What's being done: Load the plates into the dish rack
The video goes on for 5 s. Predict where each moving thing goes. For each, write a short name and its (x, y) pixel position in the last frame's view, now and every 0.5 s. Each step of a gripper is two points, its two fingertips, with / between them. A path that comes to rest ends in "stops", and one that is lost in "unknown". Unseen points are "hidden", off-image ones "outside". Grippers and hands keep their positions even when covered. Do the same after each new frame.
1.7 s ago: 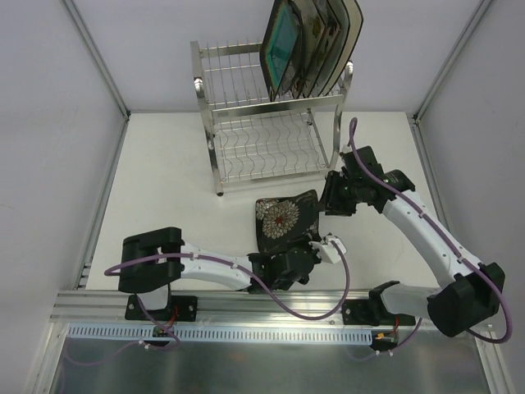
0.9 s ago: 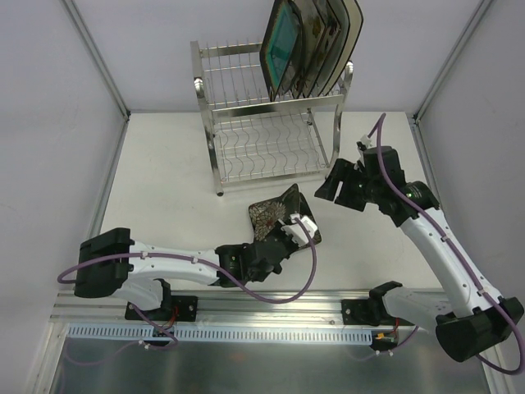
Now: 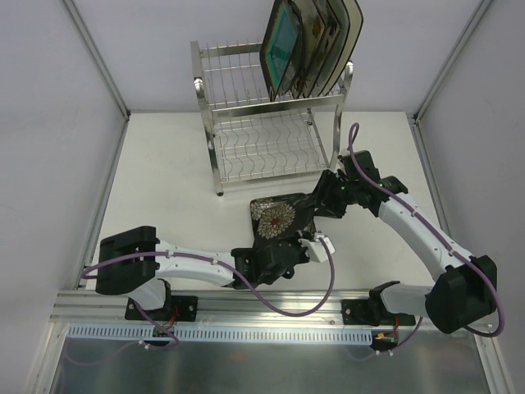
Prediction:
black square floral plate: (285, 223) (287, 225) (289, 225) (289, 224) (290, 223) (291, 223) (287, 223) (286, 190) (292, 145) (277, 90) (257, 45)
robot's left gripper: (306, 232)/(307, 234) (309, 232)/(310, 234) (301, 220)/(315, 246) (300, 227)/(309, 252) (309, 233)/(312, 245) (310, 236)/(311, 238) (303, 235)/(304, 237) (301, 197)/(303, 200) (304, 152)/(306, 155) (278, 92)/(282, 94) (264, 39)/(268, 41)
robot's right gripper: (304, 206)/(315, 212) (312, 218)/(312, 219) (316, 224)/(317, 224) (318, 221)/(318, 221) (318, 223)/(318, 223) (318, 221)/(321, 222) (308, 186)/(331, 193) (350, 180)/(380, 187) (374, 193)/(407, 201) (377, 201)/(410, 209) (375, 205)/(408, 213)

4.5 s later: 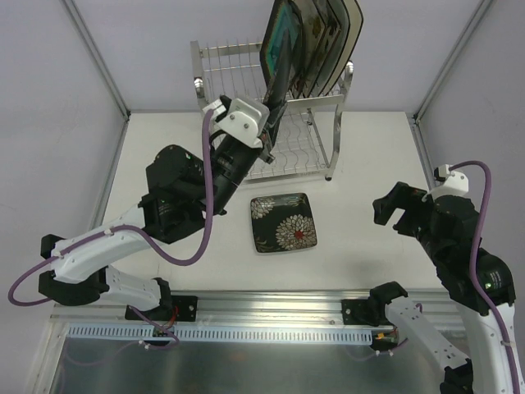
black square floral plate: (277, 91) (257, 45) (254, 37) (252, 30) (250, 30) (249, 33) (249, 38) (250, 44) (252, 47) (254, 48) (256, 49)
robot's left gripper: (280, 96)/(284, 99) (264, 42)/(268, 44) (267, 25)/(270, 26) (258, 19)/(261, 19) (257, 21)/(260, 22) (255, 21)/(259, 21) (255, 27)/(259, 27) (259, 31)/(262, 32) (263, 39)/(266, 39) (264, 45)/(267, 45) (267, 50)/(273, 51)
robot's right gripper: (377, 201)/(410, 209) (375, 205)/(408, 212) (374, 206)/(407, 214) (375, 206)/(409, 213) (374, 206)/(408, 212) (373, 206)/(407, 213) (373, 208)/(407, 215) stops

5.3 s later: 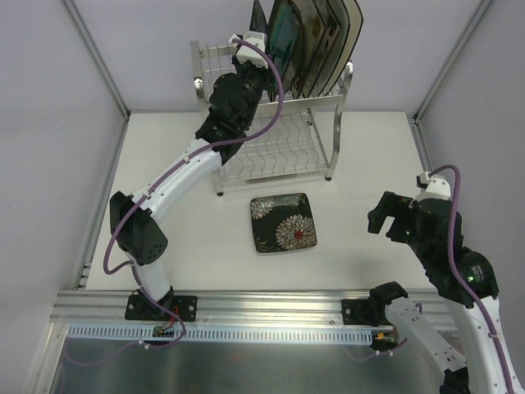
robot's left gripper: (266, 51)/(274, 53) (264, 51)/(269, 51) (266, 50)/(271, 50) (267, 51)/(272, 52) (266, 54)/(272, 55) (256, 55)/(281, 63) (236, 43)/(273, 53) (226, 80)/(263, 102) (262, 161)/(280, 195) (294, 216)/(302, 247) (298, 233)/(305, 261)
robot's right gripper: (372, 213)/(405, 219) (372, 213)/(405, 220) (372, 213)/(406, 220) (372, 213)/(406, 220) (373, 214)/(406, 221) (372, 216)/(405, 222) (371, 216)/(404, 222) (372, 216)/(405, 223) (374, 218)/(406, 226) (381, 223)/(414, 234) (382, 224)/(415, 236)

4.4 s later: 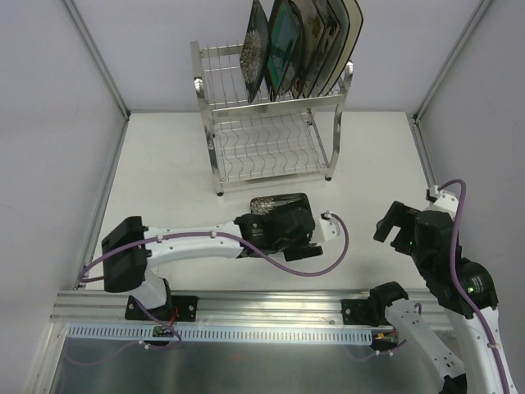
black square floral plate: (284, 222) (284, 222) (284, 222) (282, 221) (283, 222) (290, 211) (288, 178) (276, 138) (249, 106) (236, 78) (233, 56)
robot's left gripper: (293, 213)/(301, 245) (298, 233)/(306, 261) (296, 228)/(303, 250) (299, 241)/(300, 244) (301, 236)/(302, 237) (307, 222)/(308, 223) (303, 190)/(305, 192) (285, 144)/(287, 146) (255, 97)/(258, 99) (243, 58)/(246, 59) (251, 34)/(254, 35)

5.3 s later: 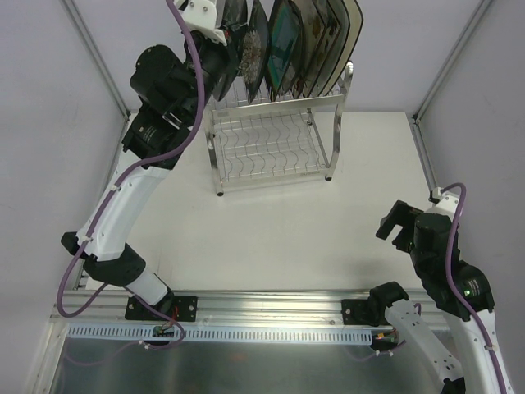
black square floral plate: (230, 45) (231, 37) (232, 29) (230, 25) (229, 26) (228, 32) (226, 46) (226, 50) (226, 54) (230, 58) (232, 58)
robot's left gripper: (242, 20)/(244, 21) (238, 6)/(240, 7) (244, 6)/(246, 6) outside outside (233, 7)/(235, 8) (235, 23)/(237, 23) (235, 33)/(237, 34) (236, 46)/(238, 47) (233, 49)/(236, 51) (240, 63)/(242, 64)
robot's right gripper: (385, 219)/(418, 232) (385, 220)/(418, 231) (387, 219)/(420, 232) (391, 221)/(424, 236) (395, 225)/(427, 242) (390, 221)/(423, 236) (379, 219)/(413, 230) (376, 216)/(409, 225) stops

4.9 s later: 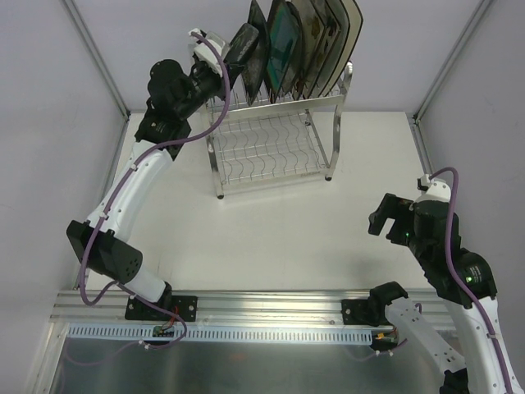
black square floral plate: (233, 60) (231, 52) (229, 45) (228, 31) (221, 24) (216, 30) (218, 37) (214, 41) (213, 44) (214, 47) (215, 51)
robot's left gripper: (239, 64)/(241, 65) (241, 62)/(243, 63) (234, 42)/(236, 43) (232, 25)/(234, 25) outside outside (221, 9)/(223, 8) (207, 13)/(209, 12) (206, 12)/(208, 11) (210, 16)/(211, 15) (213, 26)/(215, 24)

